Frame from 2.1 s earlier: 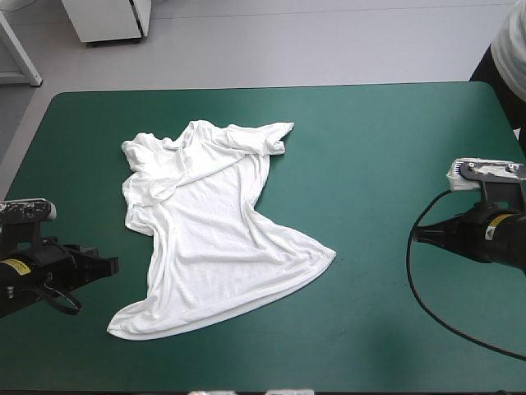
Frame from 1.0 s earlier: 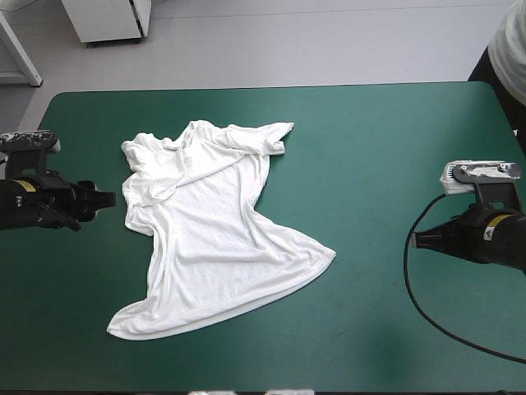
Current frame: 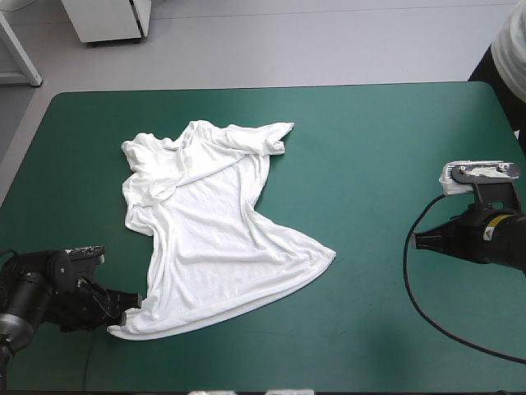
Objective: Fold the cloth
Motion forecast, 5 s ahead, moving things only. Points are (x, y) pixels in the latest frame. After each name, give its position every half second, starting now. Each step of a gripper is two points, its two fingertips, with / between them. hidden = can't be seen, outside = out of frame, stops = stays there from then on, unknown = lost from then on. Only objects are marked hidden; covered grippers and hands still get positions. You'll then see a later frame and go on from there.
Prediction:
white T-shirt: (212, 233) (212, 233) (212, 233) (212, 233) (212, 233) (212, 226) (213, 208) (217, 167) (237, 130) (265, 135) (247, 112)
left gripper: (94, 325)/(124, 319) (111, 331)/(120, 329) (115, 332)/(120, 331) (115, 332)/(120, 331) (115, 332)/(120, 331) (115, 313)/(120, 313) (113, 267)/(118, 266) (89, 142)/(94, 143) (46, 76)/(53, 78) outside outside
right gripper: (453, 220)/(458, 219) (441, 222)/(446, 221) (379, 248)/(406, 244) (349, 256)/(371, 253) (328, 260)/(339, 258) (319, 260)/(324, 259) (329, 252)/(334, 251) (358, 143)/(363, 141) (410, 63)/(417, 62) outside outside

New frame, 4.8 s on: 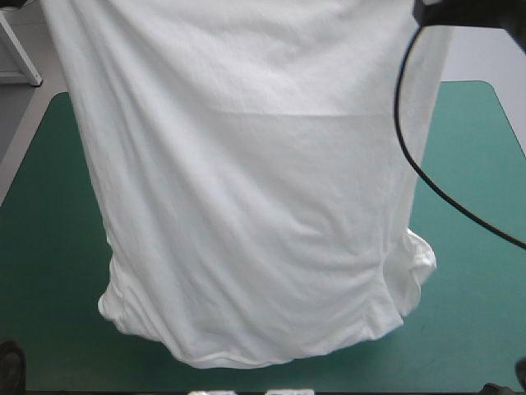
white T-shirt: (256, 142) (231, 59) (255, 96) (262, 124) (264, 146) (267, 173) (270, 208) (273, 227) (275, 234) stops
left gripper: outside outside (168, 20)/(172, 22) (181, 107)/(185, 108) (175, 166)/(179, 168) (172, 227)/(176, 229) (171, 293)/(175, 295) (172, 334)/(176, 335) (171, 346)/(175, 348) (146, 277)/(164, 280) (142, 183)/(170, 186)
right gripper: outside outside (349, 77)/(354, 76) (348, 117)/(353, 117) (356, 165)/(361, 164) (372, 220)/(377, 219) (384, 275)/(389, 274) (387, 309)/(392, 308) (389, 322)/(395, 321) (387, 266)/(409, 264) (403, 211)/(433, 208)

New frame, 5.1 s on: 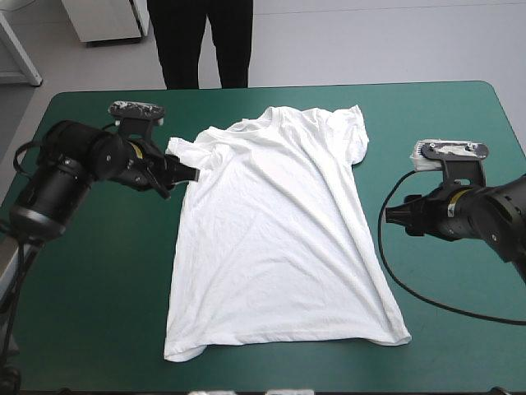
white T-shirt: (275, 235) (275, 235) (275, 235) (275, 235) (275, 235) (275, 235) (275, 234) (273, 231) (272, 224) (272, 185) (272, 145)
left gripper: (145, 161)/(173, 163) (160, 183)/(189, 184) (177, 205)/(200, 208) (191, 206)/(196, 207) (191, 206)/(196, 207) (191, 206)/(196, 207) (190, 204)/(195, 205) (182, 182)/(186, 182) (173, 156)/(178, 157) (164, 109)/(169, 110) (155, 62)/(160, 63)
right gripper: (408, 200)/(439, 197) (395, 208)/(427, 208) (397, 202)/(429, 202) (388, 197)/(419, 198) (346, 180)/(372, 182) (341, 193)/(364, 192) (345, 193)/(350, 192) (354, 177)/(359, 176) (364, 159)/(369, 158) (383, 122)/(388, 122) (402, 86)/(407, 86)

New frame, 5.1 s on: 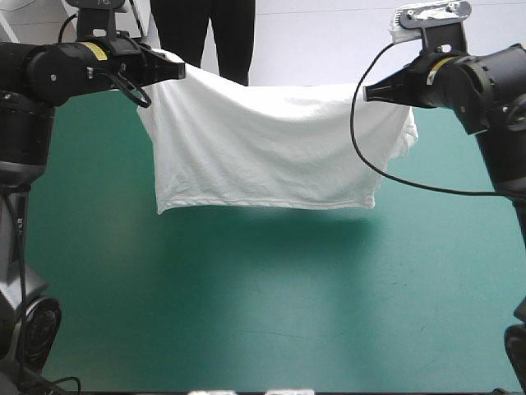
white T-shirt: (272, 140) (279, 109) (283, 106) (292, 152) (291, 202) (290, 232) (289, 238) stops
left gripper: (154, 56)/(159, 57) (180, 31)/(185, 32) (190, 59)/(195, 60) (195, 143)/(200, 145) (181, 231)/(186, 232) (175, 280)/(180, 281) (160, 260)/(185, 260) (152, 238)/(181, 239) (147, 219)/(174, 221) (145, 215)/(173, 217) (145, 215)/(173, 217)
right gripper: (404, 81)/(409, 81) (381, 54)/(386, 54) (378, 74)/(383, 74) (385, 167)/(390, 166) (395, 236)/(400, 236) (395, 276)/(400, 275) (387, 273)/(415, 272) (395, 246)/(427, 246) (407, 215)/(438, 216) (403, 213)/(430, 215) (399, 220)/(417, 221)

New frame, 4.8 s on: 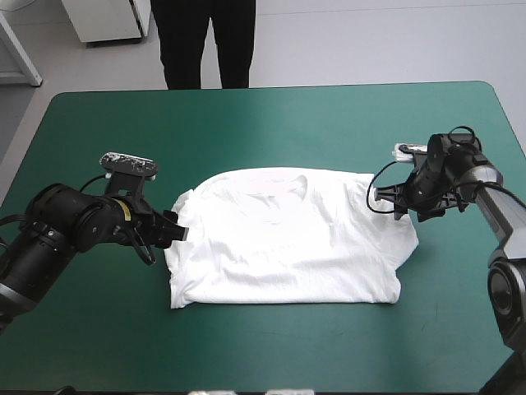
white T-shirt: (289, 238) (289, 238) (286, 238) (279, 238) stops
left gripper: (145, 215)/(173, 217) (145, 215)/(173, 217) (145, 215)/(173, 217) (145, 215)/(173, 217) (145, 215)/(173, 217) (142, 232)/(172, 233) (153, 280)/(183, 283) (166, 291)/(185, 294) (179, 292)/(185, 294) stops
right gripper: (397, 218)/(422, 220) (402, 223)/(411, 223) (377, 216)/(382, 215) (329, 222)/(334, 221) (315, 223)/(335, 221) (360, 254)/(391, 255) (381, 271)/(413, 274) (383, 274)/(414, 277) (381, 275)/(413, 277) (370, 290)/(399, 291) (368, 296)/(381, 296)

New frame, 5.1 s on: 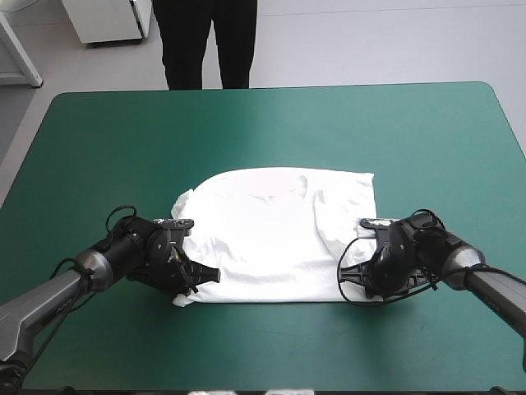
white T-shirt: (278, 238) (278, 237) (275, 212) (274, 203) (274, 196) (273, 191) stops
left gripper: (180, 292)/(185, 294) (182, 292)/(187, 293) (177, 239)/(182, 239) (188, 216)/(193, 217) (200, 194)/(205, 196) (204, 172)/(217, 174) (199, 150)/(221, 154) (250, 172)/(260, 174) (275, 198)/(280, 199) stops
right gripper: (368, 296)/(376, 296) (371, 295)/(376, 294) (376, 240)/(381, 239) (370, 215)/(375, 215) (362, 192)/(368, 191) (355, 171)/(369, 170) (362, 162)/(385, 163) (384, 163)/(406, 165) (390, 159)/(409, 162) (365, 171)/(395, 178) (344, 191)/(372, 192)

